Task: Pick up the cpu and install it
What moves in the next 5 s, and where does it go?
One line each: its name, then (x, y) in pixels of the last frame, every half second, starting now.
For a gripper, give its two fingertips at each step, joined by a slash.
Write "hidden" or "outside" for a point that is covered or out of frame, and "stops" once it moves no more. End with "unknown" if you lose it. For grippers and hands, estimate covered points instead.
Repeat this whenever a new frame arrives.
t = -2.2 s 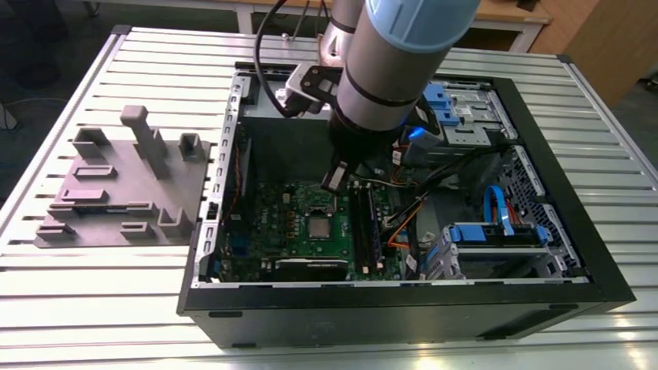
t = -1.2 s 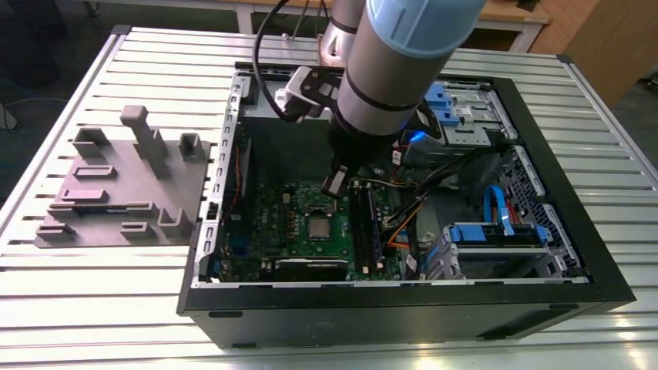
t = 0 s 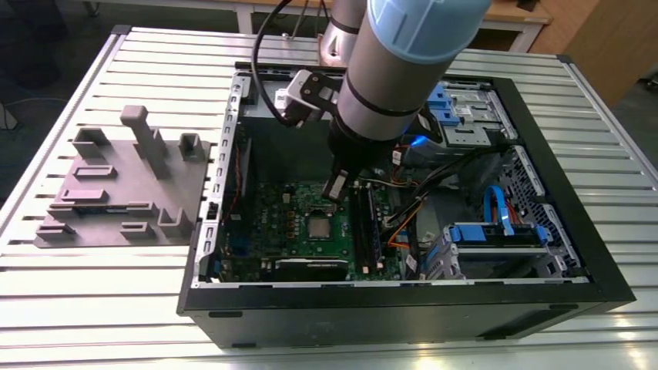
metal CPU socket load plate: (320, 207) (320, 221) (320, 229) stops
gripper: (338, 191)/(338, 191) (338, 192)/(338, 192) (338, 197)/(338, 197) (334, 200)/(333, 200) (327, 202)/(327, 202) (326, 203)/(326, 203) (326, 203)/(326, 204) (326, 203)/(326, 204) (328, 203)/(328, 204) (335, 203)/(335, 203) (336, 201)/(336, 202)

